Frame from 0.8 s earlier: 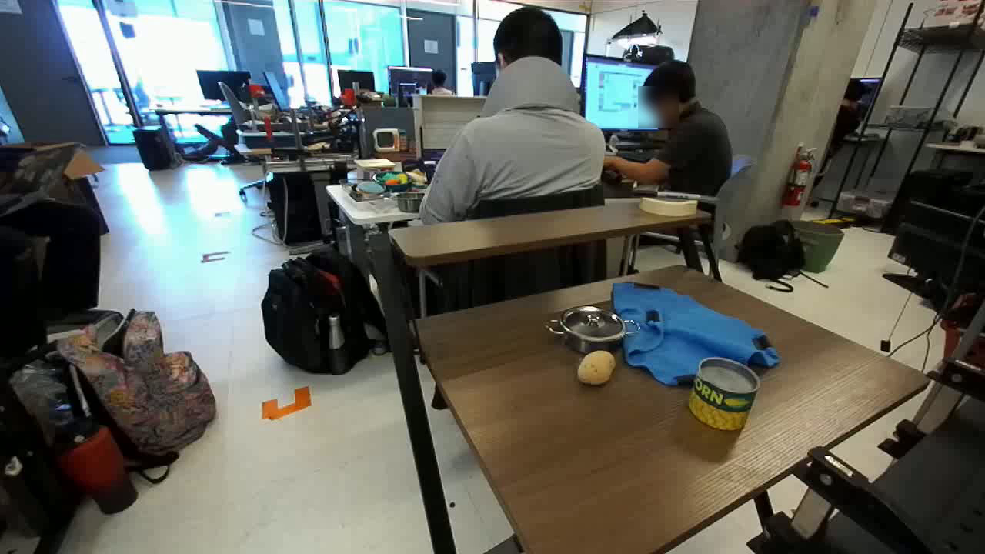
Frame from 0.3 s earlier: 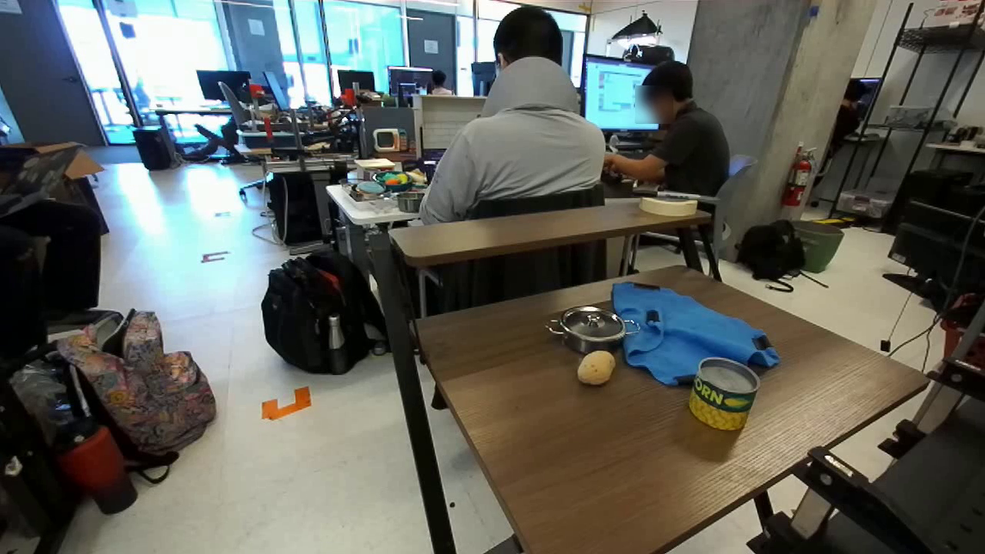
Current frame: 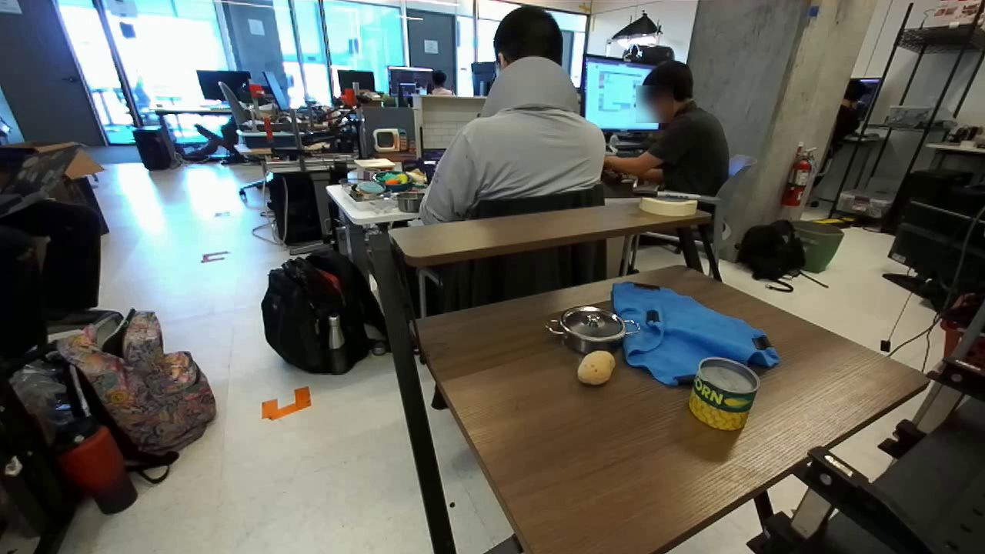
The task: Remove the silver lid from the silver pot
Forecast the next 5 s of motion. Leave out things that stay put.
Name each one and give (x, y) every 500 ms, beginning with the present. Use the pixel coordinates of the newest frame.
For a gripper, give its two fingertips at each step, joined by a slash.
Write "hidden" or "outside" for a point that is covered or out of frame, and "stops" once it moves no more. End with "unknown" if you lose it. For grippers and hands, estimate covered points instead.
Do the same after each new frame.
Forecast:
gripper: outside outside (952, 22)/outside (751, 139)/(690, 130) (682, 223)/(628, 224) (642, 266)/(593, 271) (636, 291)/(588, 300) (632, 304)/(585, 315) (621, 309)/(575, 320) (604, 316)/(583, 321) (597, 316)/(587, 318)

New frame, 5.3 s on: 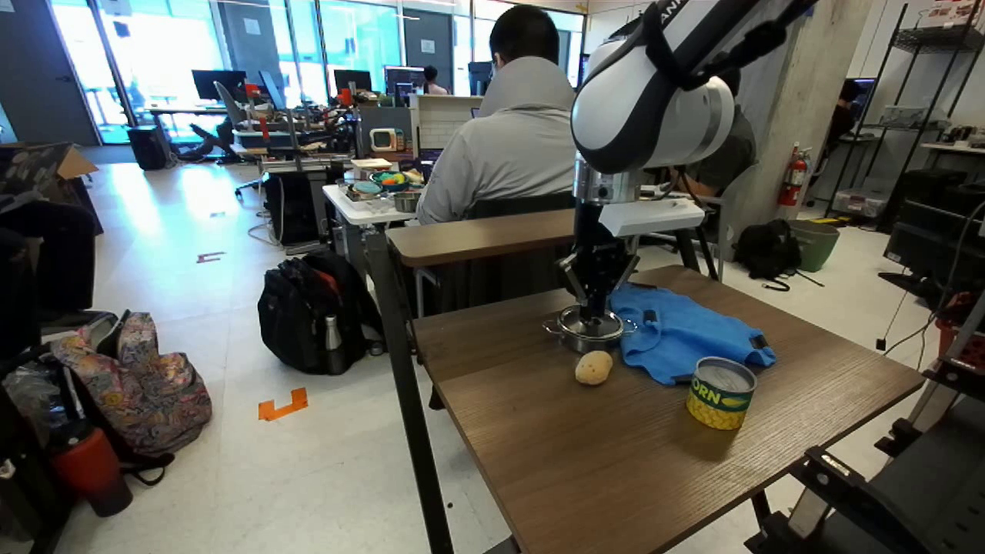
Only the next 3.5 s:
silver lid: (591, 322) (600, 319) (579, 346) (556, 375) (535, 401) (531, 404) (526, 407) (523, 409)
gripper: (597, 316)/(587, 318) (606, 311)/(596, 315) (589, 328)/(580, 334) (556, 355)/(548, 363) (536, 389)/(528, 398) (526, 386)/(506, 409) (543, 357)/(508, 398) (560, 294)/(525, 328)

